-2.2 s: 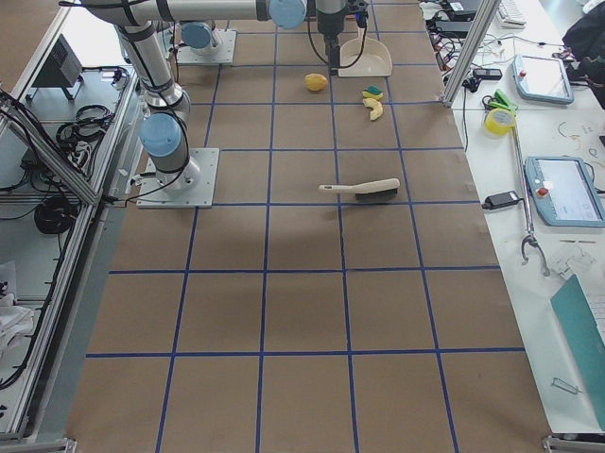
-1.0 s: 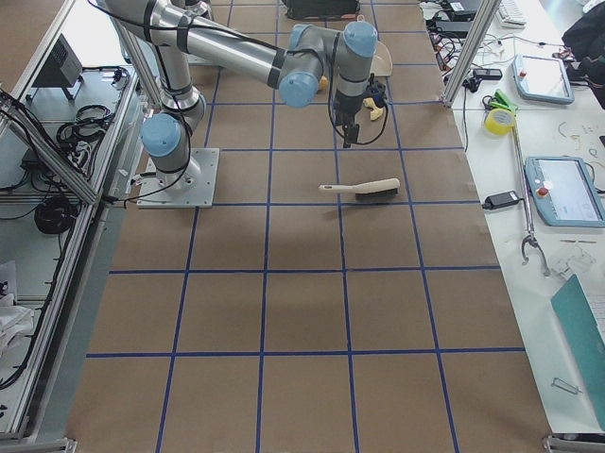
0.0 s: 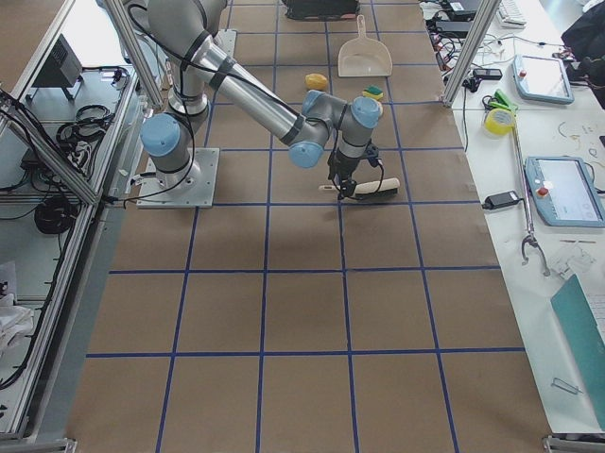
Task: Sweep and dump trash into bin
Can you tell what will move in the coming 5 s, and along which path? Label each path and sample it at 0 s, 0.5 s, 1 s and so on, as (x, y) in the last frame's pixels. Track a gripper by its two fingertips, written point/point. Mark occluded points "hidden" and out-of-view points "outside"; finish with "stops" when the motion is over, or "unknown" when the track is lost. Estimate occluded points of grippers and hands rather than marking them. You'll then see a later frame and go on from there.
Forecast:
beige hand brush with black bristles: (367, 190) (365, 185) (364, 180) (370, 159) (372, 141) (370, 127) (369, 114) (369, 108) (369, 102) (370, 90) (370, 78)
green and yellow sponge: (372, 93) (372, 93) (372, 93) (372, 93) (372, 93) (372, 93) (372, 93) (372, 89) (371, 86) (365, 74) (361, 66)
curved yellow bread piece: (374, 109) (374, 109) (374, 109) (374, 109) (374, 108) (374, 107) (373, 106) (373, 101) (373, 96) (370, 84) (366, 75)
robot's left gripper: outside (342, 7)/(362, 6) (351, 15)/(371, 14) (357, 22)/(376, 22) (357, 28)/(375, 28) (357, 31)/(374, 30) (364, 31)/(371, 30) stops
robot's right gripper: (331, 180)/(340, 199) (329, 184)/(335, 198) (328, 187)/(331, 194) (332, 169)/(333, 175) (334, 133)/(335, 138) (334, 111)/(333, 116) (332, 103)/(331, 107) (330, 103)/(329, 107) (333, 97)/(332, 102) (336, 85)/(335, 90) (337, 73)/(337, 78)

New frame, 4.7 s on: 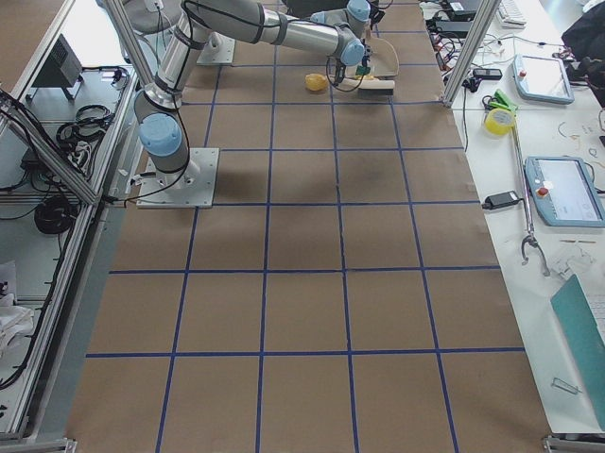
beige hand brush with black bristles: (371, 86) (370, 75) (369, 64) (370, 64) (371, 67) (352, 74) (330, 82) (307, 90) (300, 92) (301, 92) (307, 83)
beige dustpan: (372, 55) (372, 55) (372, 56) (371, 56) (371, 56) (358, 55) (344, 55) (330, 55) (324, 56) stops
green and yellow sponge: (363, 70) (360, 65) (356, 60) (355, 59) (355, 59) (343, 58) (329, 57) (315, 57) (309, 60) stops
curved yellow bread piece: (370, 79) (364, 72) (358, 66) (359, 65) (362, 65) (350, 65) (337, 65) (324, 65) stops
robot's left gripper: (363, 30)/(370, 29) (363, 31)/(370, 30) (363, 31)/(370, 30) (363, 31)/(370, 30) (363, 31)/(370, 30) (358, 28)/(365, 28) (343, 27)/(350, 27) (326, 29)/(333, 29) (319, 32)/(326, 32) stops
robot's right gripper: (336, 81)/(336, 86) (337, 69)/(337, 74) (336, 56)/(335, 62) (336, 55)/(336, 60) (339, 64)/(339, 69) (328, 74)/(328, 78) (293, 84)/(292, 89) (271, 82)/(269, 86) (263, 80)/(262, 84) (267, 82)/(266, 86) (274, 74)/(273, 79)

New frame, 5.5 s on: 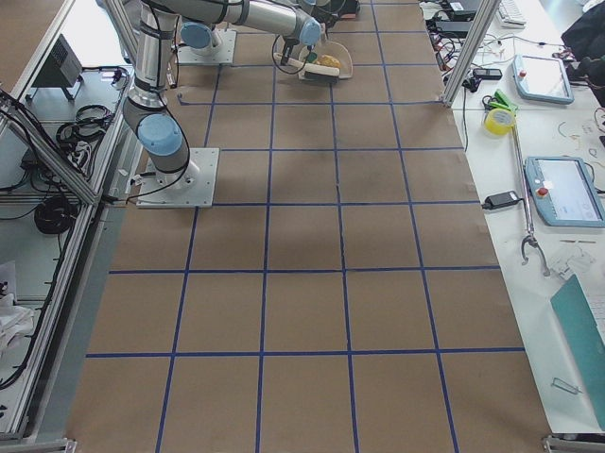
beige hand brush with black bristles: (316, 71) (319, 72) (323, 72) (336, 83) (359, 103) (382, 145) (380, 162) (378, 178) (376, 193) stops
beige dustpan: (325, 58) (327, 57) (328, 57) (330, 48) (331, 32) (337, 22) hidden hidden hidden hidden hidden
yellow-orange potato-like lump: (329, 63) (332, 62) (336, 61) hidden hidden (349, 26) hidden hidden hidden hidden hidden
green and yellow sponge: (310, 59) (312, 59) (313, 59) hidden hidden (321, 25) hidden hidden hidden hidden hidden
curved yellow bread piece: (321, 62) (323, 62) (324, 62) hidden hidden (333, 27) hidden hidden hidden hidden hidden
robot's left gripper: (319, 34)/(326, 34) (319, 35)/(326, 34) (321, 33)/(328, 33) (322, 33)/(329, 32) (325, 25)/(332, 25) (330, 3)/(337, 3) outside outside outside outside outside
robot's right gripper: (284, 60)/(282, 64) (289, 54)/(288, 59) (290, 62)/(289, 66) (301, 70)/(300, 75) (323, 97)/(323, 102) (343, 142)/(343, 148) (348, 179)/(349, 185) (338, 188)/(338, 194) (338, 190)/(339, 197) (340, 186)/(342, 201) (345, 180)/(348, 200)

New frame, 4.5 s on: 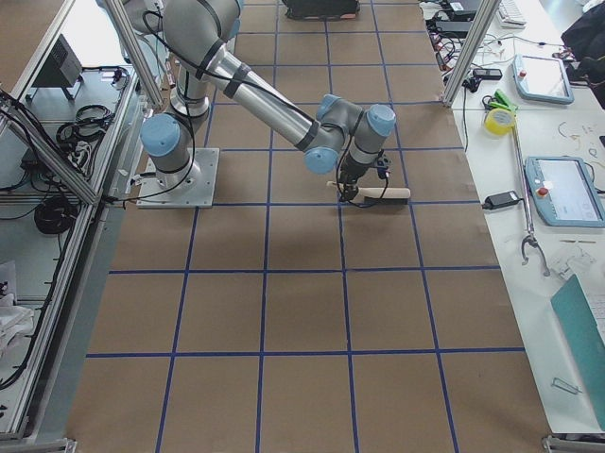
robot's right gripper: (340, 186)/(342, 201) (346, 179)/(348, 200) (359, 150)/(363, 171) (350, 96)/(354, 116) (337, 59)/(339, 78) stops

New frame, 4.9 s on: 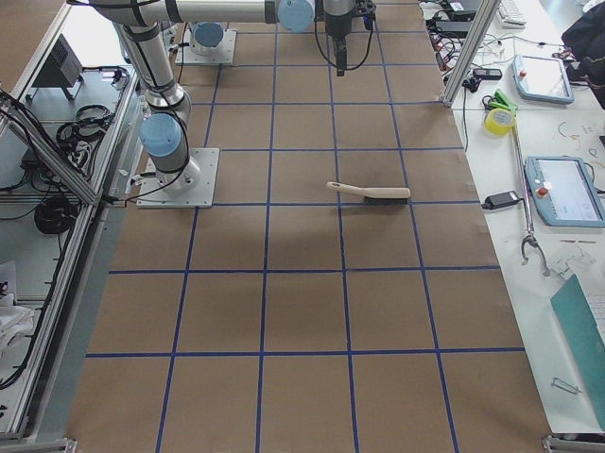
beige dustpan: hidden hidden (352, 16) (357, 28) (363, 43) (363, 49) stops
robot's left gripper: outside outside outside (354, 9)/(361, 9) (356, 24)/(363, 23) (356, 30)/(362, 30) (354, 32)/(361, 31) (355, 32)/(361, 32) (358, 30)/(365, 30) (357, 31)/(364, 31) (355, 27)/(364, 27)

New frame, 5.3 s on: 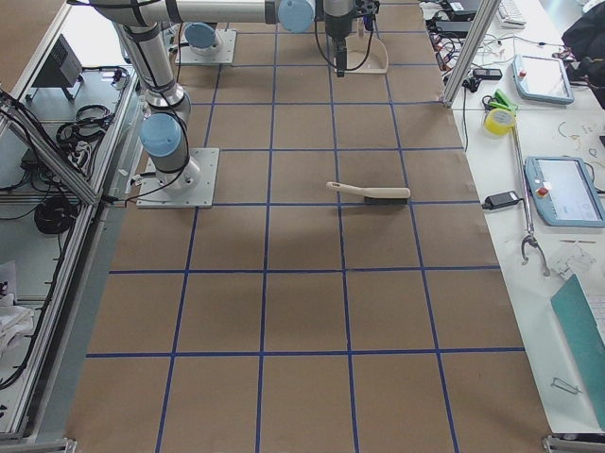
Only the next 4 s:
robot's left gripper: (352, 22)/(368, 22) (354, 8)/(374, 9) outside outside outside/(345, 7) outside/(331, 2) outside stops

